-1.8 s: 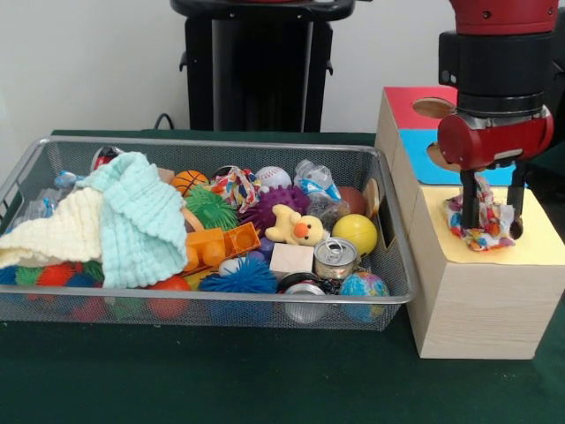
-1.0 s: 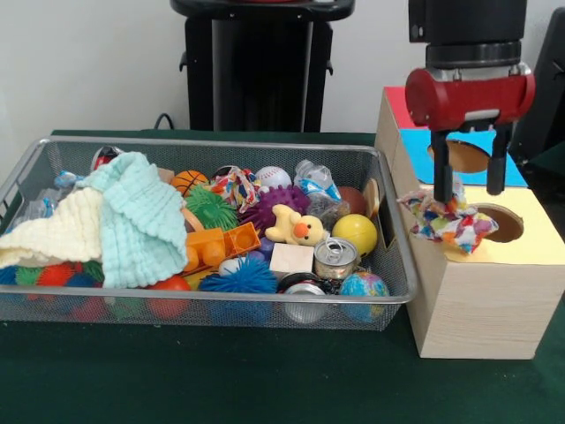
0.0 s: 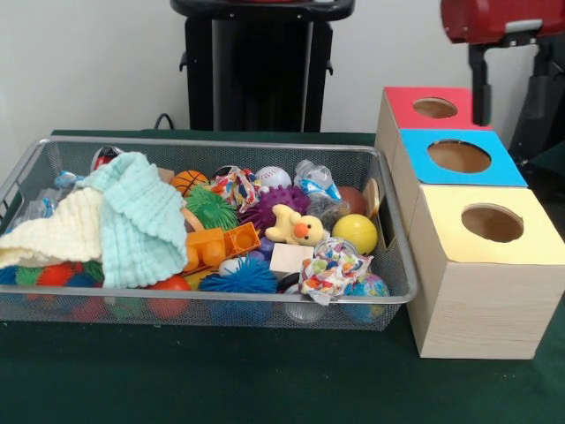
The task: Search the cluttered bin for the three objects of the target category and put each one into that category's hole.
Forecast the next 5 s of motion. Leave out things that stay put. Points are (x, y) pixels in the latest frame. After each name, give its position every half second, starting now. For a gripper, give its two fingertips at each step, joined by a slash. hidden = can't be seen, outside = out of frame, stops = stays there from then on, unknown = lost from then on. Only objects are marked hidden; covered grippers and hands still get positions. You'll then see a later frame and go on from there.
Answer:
crumpled colorful paper: (334, 272) (334, 272) (334, 272) (334, 272) (334, 272) (334, 272) (334, 272) (329, 269) (320, 258) (312, 249) (307, 247)
gripper: (527, 116)/(489, 123) (373, 141)/(330, 145) (293, 188)/(254, 191) (302, 213)/(264, 217) (315, 221)/(276, 227) (338, 251)/(298, 258) (368, 279)/(331, 288) (370, 282)/(337, 291) (346, 276)/(315, 283) (299, 271)/(295, 271) (288, 268)/(288, 268)

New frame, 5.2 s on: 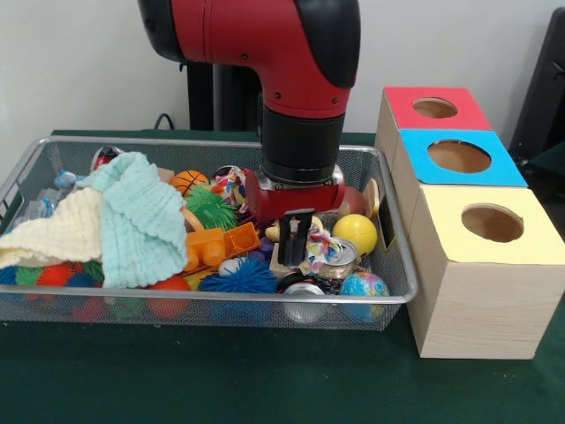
crumpled colorful paper: (308, 247) (307, 244) (306, 243) (306, 243) (306, 243) (306, 243) (306, 243) (307, 241) (302, 242) (302, 223) (345, 189)
gripper: (288, 265)/(288, 265) (291, 233)/(291, 233) (293, 207)/(293, 207) (312, 203)/(275, 206) (312, 216)/(277, 221) (313, 229)/(280, 234) (313, 232)/(281, 237) (314, 238)/(283, 244) (299, 242)/(299, 242) (305, 216)/(305, 216) (358, 174)/(358, 174)

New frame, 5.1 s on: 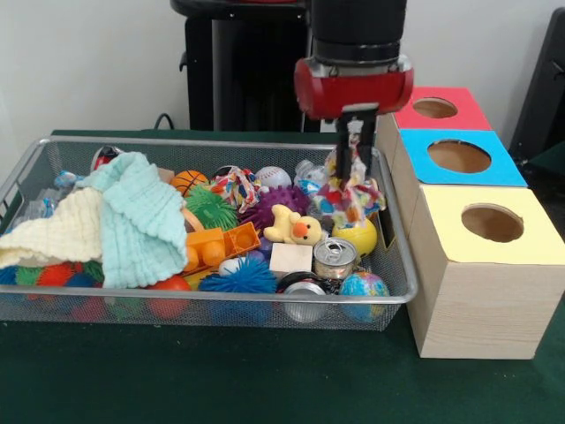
crumpled colorful paper: (350, 185) (464, 163) (536, 158) (509, 188) (483, 211) (480, 219) (483, 220) (486, 221) (487, 222) (489, 218) (493, 216)
gripper: (350, 178)/(350, 178) (451, 152)/(451, 152) (547, 143)/(547, 143) (523, 170)/(523, 170) (487, 200)/(487, 200) (474, 223)/(474, 223) (476, 228)/(476, 228) (479, 230)/(479, 230) (482, 231)/(482, 231) (492, 230)/(482, 232) (527, 223)/(493, 230)

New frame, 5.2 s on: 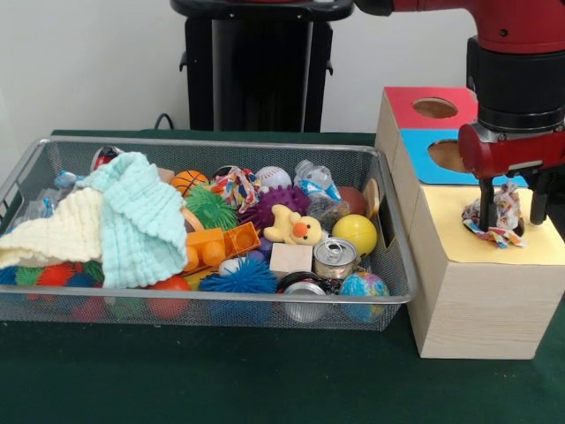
gripper: (527, 223)/(492, 230) (525, 215)/(490, 222) (527, 180)/(492, 188) (533, 165)/(496, 172) (435, 160)/(398, 165) (236, 146)/(199, 145) (165, 148)/(130, 146) (235, 179)/(203, 182) (274, 185)/(243, 190) (264, 184)/(234, 189) (259, 188)/(230, 193)

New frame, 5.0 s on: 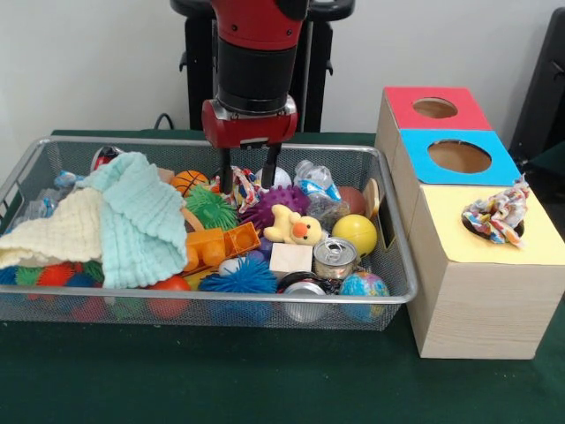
crumpled colorful paper: (234, 188) (235, 189) (233, 188) (230, 187) (229, 186) (228, 188) (227, 190) (223, 184) (232, 158) (298, 137) (400, 138)
gripper: (259, 188)/(230, 193) (269, 187)/(242, 194) (264, 178)/(238, 184) (255, 176)/(229, 181) (252, 175)/(226, 181) (253, 183)/(228, 189) (236, 188)/(236, 188) (225, 182)/(225, 182) (226, 149)/(226, 149) (301, 130)/(301, 130) (413, 134)/(413, 134)

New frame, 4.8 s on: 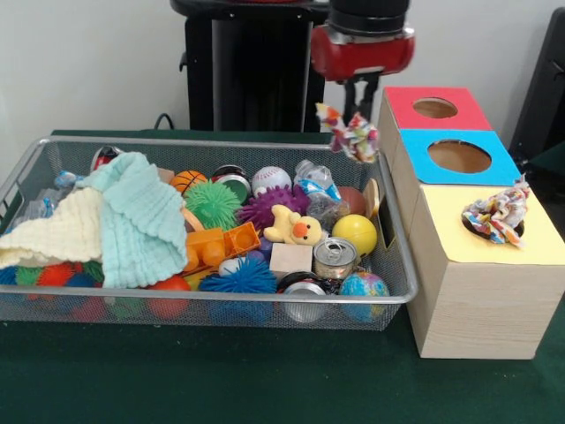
crumpled colorful paper: (350, 134) (440, 146) (493, 171) (473, 203) (474, 218) (508, 183) (501, 144) (489, 137) (485, 151) (475, 168) (470, 180)
gripper: (346, 131)/(346, 131) (455, 141)/(455, 141) (489, 165)/(489, 165) (472, 201)/(472, 201) (476, 213)/(476, 213) (509, 178)/(509, 178) (501, 139)/(501, 139) (490, 134)/(490, 134) (486, 147)/(486, 147) (476, 166)/(476, 166) (474, 177)/(474, 177)

